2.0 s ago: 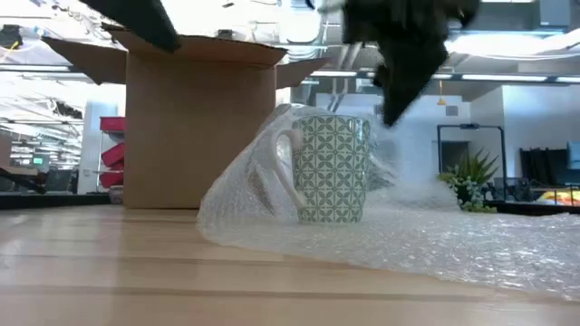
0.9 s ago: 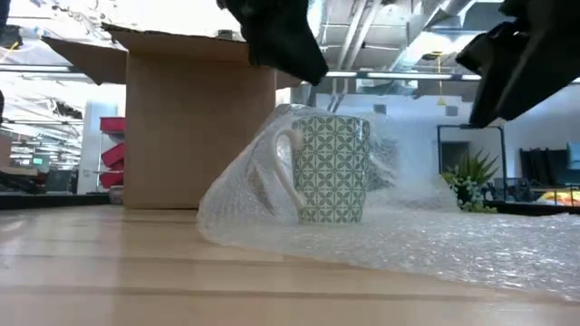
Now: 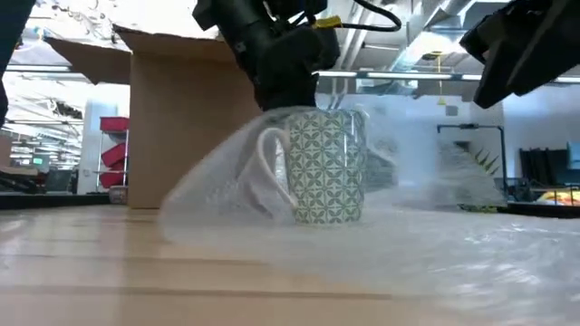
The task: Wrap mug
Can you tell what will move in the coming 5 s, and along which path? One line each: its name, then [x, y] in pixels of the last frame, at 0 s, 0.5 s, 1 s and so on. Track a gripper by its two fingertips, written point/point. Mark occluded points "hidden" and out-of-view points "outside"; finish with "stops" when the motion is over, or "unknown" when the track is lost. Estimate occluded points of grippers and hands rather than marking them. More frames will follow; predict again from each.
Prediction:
green patterned mug: [319, 168] [259, 159] [250, 161] [241, 162] [238, 162] [240, 163] [241, 164] [243, 165] [245, 165] [245, 165] [267, 164]
bubble wrap sheet: [358, 222] [276, 226] [273, 225] [269, 224] [265, 221] [260, 217] [275, 222] [283, 226] [283, 225] [285, 222] [308, 222]
left gripper: [292, 136]/[305, 132] [254, 110]/[265, 107] [241, 111]/[251, 108] [229, 112]/[238, 109] [226, 111]/[235, 108] [229, 109]/[237, 107] [232, 114]/[242, 111] [247, 99]/[255, 97] [220, 95]/[229, 95] [160, 110]/[172, 110] [184, 94]/[199, 94]
right gripper: [475, 105]/[484, 108] [481, 89]/[491, 93] [497, 147]/[511, 156] [514, 206]/[530, 218] [505, 184]/[520, 195] [479, 108]/[488, 115] [444, 79]/[450, 84] [410, 138]/[421, 155] [381, 148]/[393, 166] [353, 101]/[357, 107] [334, 104]/[346, 110]

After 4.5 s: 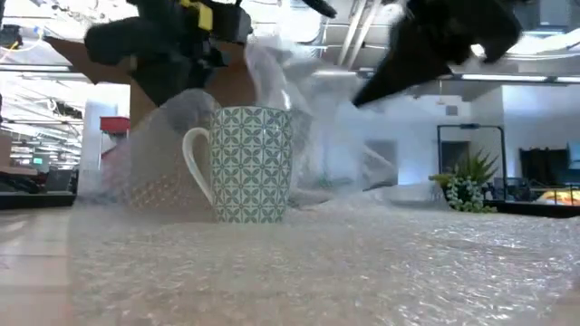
green patterned mug: [245, 165] [267, 164] [288, 164] [300, 164] [304, 163] [314, 163] [313, 162] [314, 162] [319, 163] stops
bubble wrap sheet: [285, 222] [308, 222] [331, 222] [342, 221] [344, 219] [349, 219] [350, 218] [353, 216] [356, 214] [359, 213] [361, 211]
left gripper: [160, 110]/[172, 110] [184, 94]/[199, 94] [208, 78]/[225, 77] [233, 82]/[249, 79] [259, 101]/[271, 94] [254, 117]/[270, 106] [253, 118]/[270, 107] [254, 95]/[271, 90] [238, 78]/[249, 75] [203, 63]/[212, 60] [189, 54]/[198, 50]
right gripper: [353, 101]/[357, 107] [334, 104]/[346, 110] [315, 106]/[335, 114] [316, 110]/[337, 117] [332, 115]/[346, 120] [344, 63]/[364, 74] [341, 62]/[353, 70] [317, 130]/[332, 134] [315, 98]/[324, 102] [319, 128]/[334, 130] [311, 131]/[327, 133]

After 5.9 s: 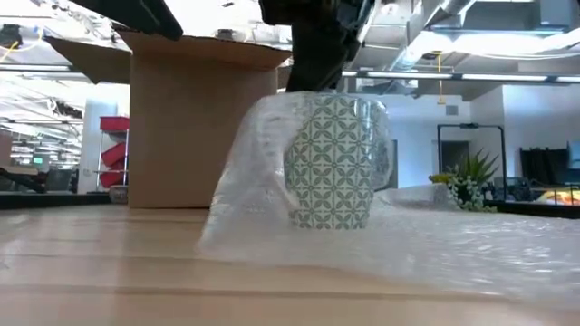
green patterned mug: [329, 162] [337, 160] [345, 159] [352, 158] [355, 158] [349, 156] stops
bubble wrap sheet: [364, 208] [372, 204] [380, 199] [387, 196] [389, 196] [383, 191] [381, 190] [386, 195] stops
right gripper: [290, 116]/[305, 120] [308, 122]/[323, 125] [326, 128]/[341, 131] [341, 132]/[356, 136] [325, 89]/[336, 93] [326, 102]/[339, 105] [339, 113]/[355, 116] [347, 87]/[363, 90] [344, 82]/[360, 87] [341, 86]/[356, 91] [346, 100]/[361, 105]

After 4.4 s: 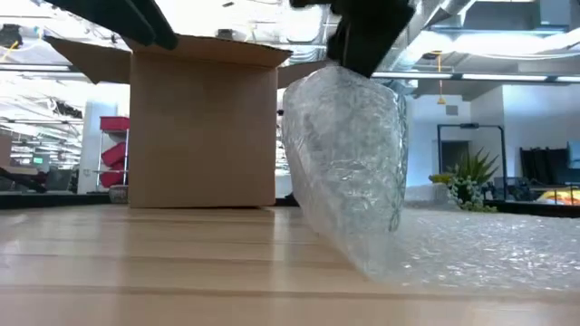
green patterned mug: [351, 157] [350, 156] [350, 156] [349, 156] [349, 156] [349, 156] [349, 156] [355, 157] [359, 159] [343, 161] [315, 162]
bubble wrap sheet: [387, 191] [387, 191] [387, 191] [386, 191] [386, 191] [386, 191] [386, 191] [389, 190] [390, 191] [379, 196] [358, 200]
left gripper: [169, 50]/[178, 44] [170, 50]/[178, 45] [170, 51]/[178, 45] [170, 51]/[179, 45] [173, 46]/[181, 40] [262, 49]/[270, 40] [297, 75]/[315, 57] [290, 111]/[316, 94] [297, 129]/[319, 111] [287, 129]/[305, 118] [268, 128]/[283, 121]
right gripper: [340, 83]/[355, 89] [345, 97]/[360, 102] [350, 110]/[365, 115] [361, 82]/[370, 86] [455, 104]/[472, 106] [516, 164]/[545, 171] [511, 162]/[544, 168] [495, 147]/[530, 147] [465, 153]/[495, 153] [404, 179]/[420, 185] [372, 180]/[381, 189]

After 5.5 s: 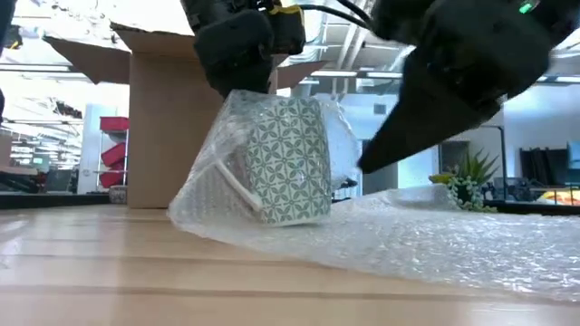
green patterned mug: [280, 162] [253, 158] [253, 161] [245, 161] [237, 161] [225, 161] [201, 163] [177, 164] [165, 165] [172, 165] [176, 165]
bubble wrap sheet: [331, 204] [331, 217] [324, 213] [315, 207] [306, 201] [290, 197] [245, 201] [199, 204] [170, 204] [166, 199] [166, 183]
left gripper: [245, 127]/[256, 123] [236, 124]/[248, 120] [233, 121]/[244, 118] [227, 125]/[238, 121] [221, 128]/[231, 124] [213, 131]/[224, 127] [199, 132]/[210, 129] [186, 132]/[197, 130] [182, 126]/[194, 127] [193, 111]/[207, 115] [199, 102]/[215, 109]
right gripper: [358, 166]/[366, 174] [517, 195]/[532, 201] [575, 211]/[578, 216] [519, 200]/[535, 206] [463, 190]/[491, 197] [415, 181]/[452, 189] [397, 178]/[433, 190] [379, 175]/[413, 190] [354, 184]/[384, 201] [320, 212]/[339, 227] [279, 187]/[290, 199]

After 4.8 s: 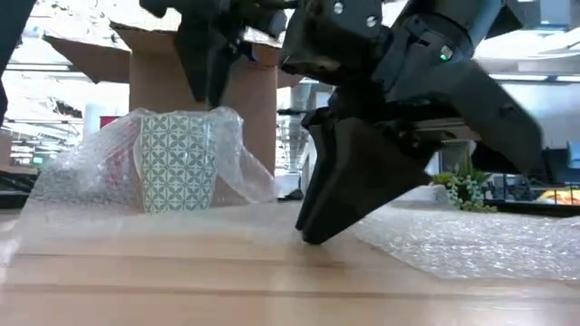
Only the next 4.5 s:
bubble wrap sheet: [163, 197] [170, 162] [169, 139] [172, 133] [173, 163] [168, 209] stops
left gripper: [199, 102]/[215, 109] outside outside outside outside outside outside [39, 118]/[58, 113] [28, 143]/[48, 134] [20, 158]/[41, 146]
right gripper: [299, 228]/[312, 243] [249, 125]/[258, 134] [217, 66]/[224, 73] [227, 55]/[240, 62] [245, 75]/[260, 82] [253, 121]/[264, 129] [270, 163]/[292, 177] [287, 206]/[320, 224] [204, 181]/[217, 192] [158, 225]/[176, 248]

